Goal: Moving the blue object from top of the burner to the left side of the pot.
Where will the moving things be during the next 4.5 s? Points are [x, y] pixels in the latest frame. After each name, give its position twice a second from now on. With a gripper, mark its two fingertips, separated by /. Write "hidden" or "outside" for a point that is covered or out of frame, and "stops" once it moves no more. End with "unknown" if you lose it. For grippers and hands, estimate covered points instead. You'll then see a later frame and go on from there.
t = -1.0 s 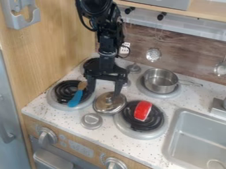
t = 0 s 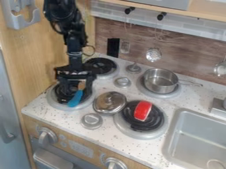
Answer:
blue-handled fork: [77, 95] [77, 95] [76, 95] [77, 97] [81, 80] [86, 73] [92, 74] [100, 75] [104, 77] [107, 78]
black robot gripper: [65, 93]/[88, 93] [66, 97]/[88, 96] [72, 97]/[83, 96] [73, 98]/[85, 97] [78, 79]/[87, 79] [84, 71]/[92, 71] [90, 73]/[98, 73] [97, 74]/[105, 73] [92, 74]/[107, 73] [91, 74]/[111, 74]

